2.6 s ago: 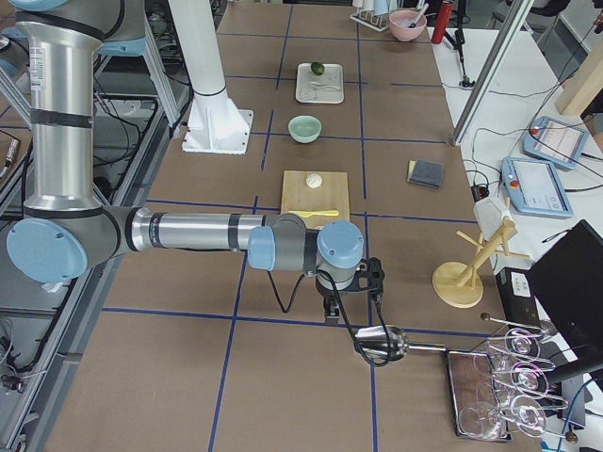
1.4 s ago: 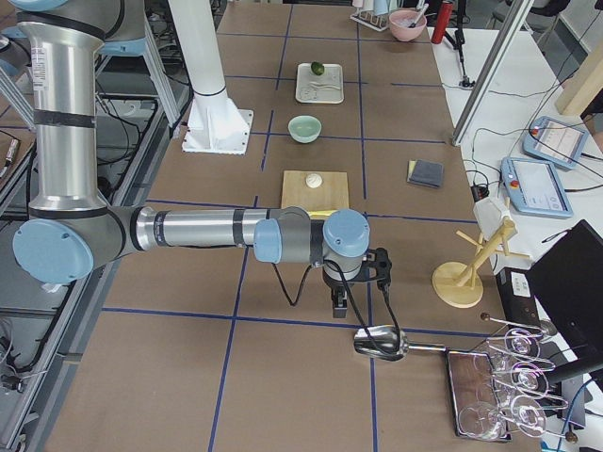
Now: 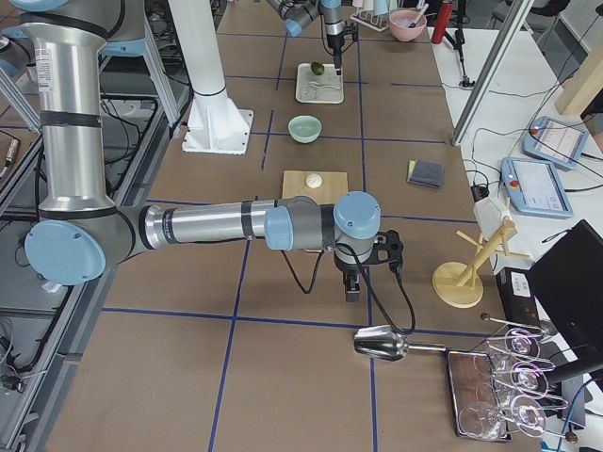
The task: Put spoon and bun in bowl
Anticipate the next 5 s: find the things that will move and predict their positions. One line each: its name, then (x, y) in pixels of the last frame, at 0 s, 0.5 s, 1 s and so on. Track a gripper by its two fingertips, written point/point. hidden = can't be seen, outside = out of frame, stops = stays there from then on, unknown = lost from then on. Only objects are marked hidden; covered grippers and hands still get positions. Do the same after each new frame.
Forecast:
white spoon: (322, 87) (322, 87) (322, 87) (322, 87) (322, 87) (325, 82) (333, 76) (340, 81) (345, 85) (341, 91) (336, 95)
robot's left gripper: (340, 68)/(340, 77) (335, 78)/(335, 88) (333, 82)/(333, 91) (333, 84)/(333, 90) (332, 86)/(332, 88) (332, 82)/(332, 84) (339, 73)/(340, 74) (348, 78)/(349, 79) (352, 85)/(353, 85) (348, 91)/(349, 92) (341, 96)/(343, 97)
robot's right gripper: (347, 258)/(350, 291) (352, 246)/(352, 278) (354, 238)/(354, 269) (357, 233)/(357, 264) (358, 230)/(358, 261) (361, 216)/(360, 246) (362, 188)/(361, 214) (354, 175)/(351, 198) (337, 171)/(335, 191) (320, 170)/(319, 189) (311, 172)/(310, 189)

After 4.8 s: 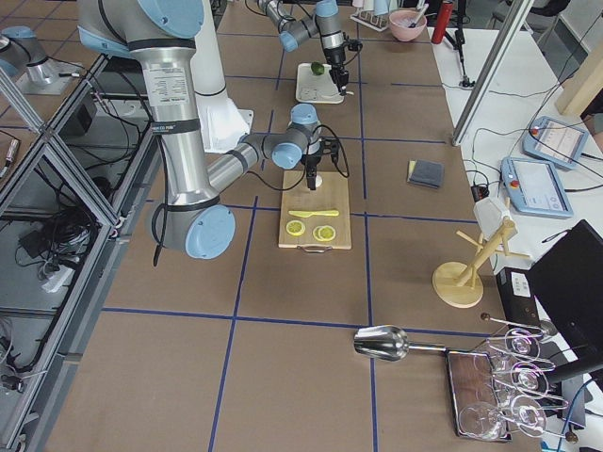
white spoon: (338, 93) (334, 98) (330, 103) (324, 112) (319, 120) (318, 122) stops
white round bun: (314, 180) (314, 180) (317, 178) (320, 173) (321, 166) (315, 150) (310, 134) (305, 121) (303, 125) (301, 128) (301, 130)
robot's left gripper: (345, 94)/(346, 94) (339, 99)/(341, 100) (337, 105)/(338, 105) (328, 112)/(329, 113) (322, 114)/(327, 116) (326, 97)/(334, 100) (342, 72)/(346, 78) (358, 47)/(359, 55) (364, 31)/(363, 40) (368, 16)/(365, 26) outside/(367, 6)
robot's right gripper: (314, 171)/(313, 189) (310, 174)/(310, 187) (313, 175)/(313, 183) (316, 174)/(316, 176) (319, 168)/(319, 170) (321, 150)/(321, 151) (310, 129)/(310, 131) (301, 119)/(301, 121) (301, 109)/(299, 122) (304, 104)/(302, 121) (313, 110)/(311, 127)

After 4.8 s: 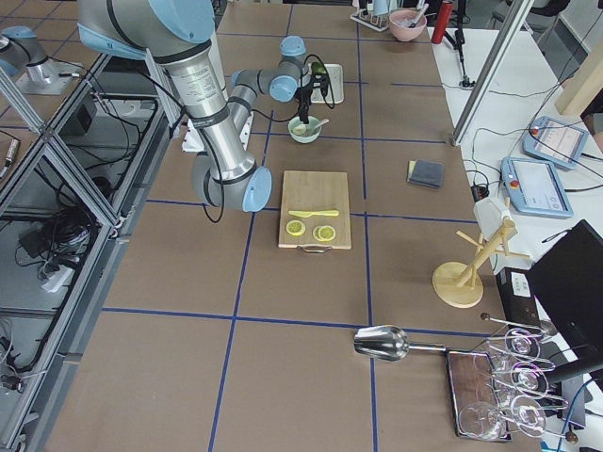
robot's left gripper: (370, 4)/(366, 15) outside outside outside outside outside outside outside outside outside outside
robot's right gripper: (308, 106)/(306, 123) (322, 117)/(321, 134) (342, 142)/(345, 161) (352, 192)/(358, 215) (351, 253)/(361, 283) (338, 292)/(346, 326) (342, 301)/(349, 335) (350, 299)/(351, 334) stops

